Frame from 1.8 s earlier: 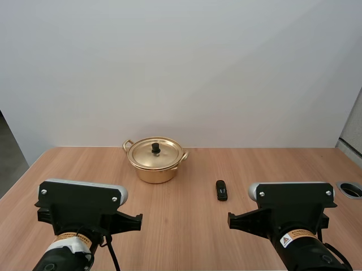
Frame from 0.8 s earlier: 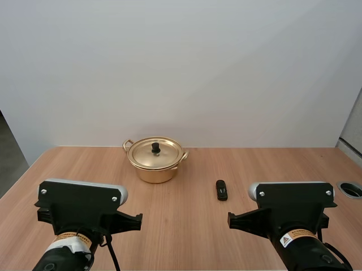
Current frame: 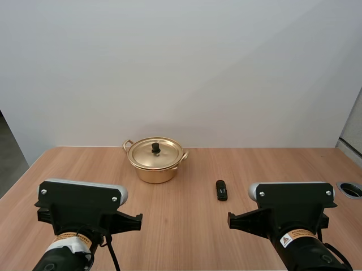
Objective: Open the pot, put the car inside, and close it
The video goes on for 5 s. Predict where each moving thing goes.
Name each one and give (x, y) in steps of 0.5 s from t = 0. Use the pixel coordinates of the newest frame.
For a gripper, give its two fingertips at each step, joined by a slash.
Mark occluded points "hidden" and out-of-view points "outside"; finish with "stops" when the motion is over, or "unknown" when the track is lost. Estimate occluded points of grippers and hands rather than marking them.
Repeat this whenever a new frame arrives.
gold pot lid with black knob: (156, 153) (156, 153) (156, 153) (156, 153) (156, 153) (156, 153) (156, 153) (156, 153) (156, 112) (156, 42) (157, 45)
robot's left gripper: (106, 193)/(106, 193) (99, 169)/(99, 169) (65, 84)/(65, 84) (106, 60)/(109, 61) (121, 60)/(146, 72) (137, 109)/(156, 117) (146, 154)/(162, 160) (150, 157)/(161, 161) (155, 114)/(162, 116) (147, 40)/(157, 42) (149, 43)/(159, 44)
robot's right gripper: (263, 200)/(263, 200) (271, 191)/(271, 191) (300, 115)/(300, 115) (248, 166)/(248, 166) (238, 164)/(238, 164) (239, 164)/(239, 164) (239, 163)/(239, 163) (239, 163)/(239, 163) (236, 170)/(237, 170) (221, 175)/(239, 172) (216, 181)/(235, 179)

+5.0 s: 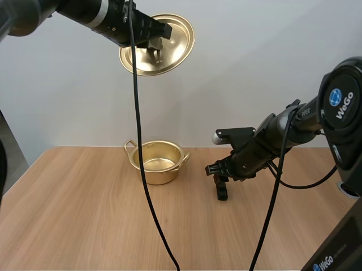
gold pot lid with black knob: (157, 45) (158, 41) (147, 31) (148, 34) (150, 73) (154, 133) (158, 151) (158, 154) stops
black toy car: (222, 190) (218, 182) (196, 104) hidden (145, 169) (145, 169) (145, 169) hidden hidden hidden hidden
robot's left gripper: (149, 43)/(159, 44) (149, 37)/(160, 38) (136, 25)/(147, 26) (137, 23)/(148, 24) (146, 74)/(155, 75) (149, 139)/(156, 141) (153, 145)/(160, 148) (151, 143)/(169, 149) (141, 130)/(163, 133) (167, 111)/(193, 118) (149, 158)/(180, 165)
robot's right gripper: (216, 181)/(235, 179) (214, 183)/(224, 180) (178, 112)/(188, 107) (166, 158)/(176, 152) (201, 121)/(201, 121) (268, 86)/(268, 86) (268, 78)/(268, 78) (264, 81)/(264, 81) (266, 70)/(266, 70) (284, 57)/(284, 57) (269, 145)/(269, 145)

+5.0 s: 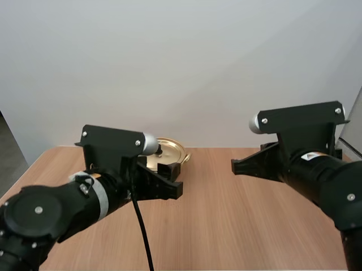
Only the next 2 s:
robot's left gripper: (149, 158)/(180, 165) (115, 194)/(147, 196) (117, 198)/(118, 199) (110, 191)/(110, 191) (110, 191)/(110, 191)
robot's right gripper: (269, 145)/(269, 145) (261, 180)/(261, 180) (251, 186)/(251, 186) (258, 200)/(258, 200) (258, 200)/(258, 200)

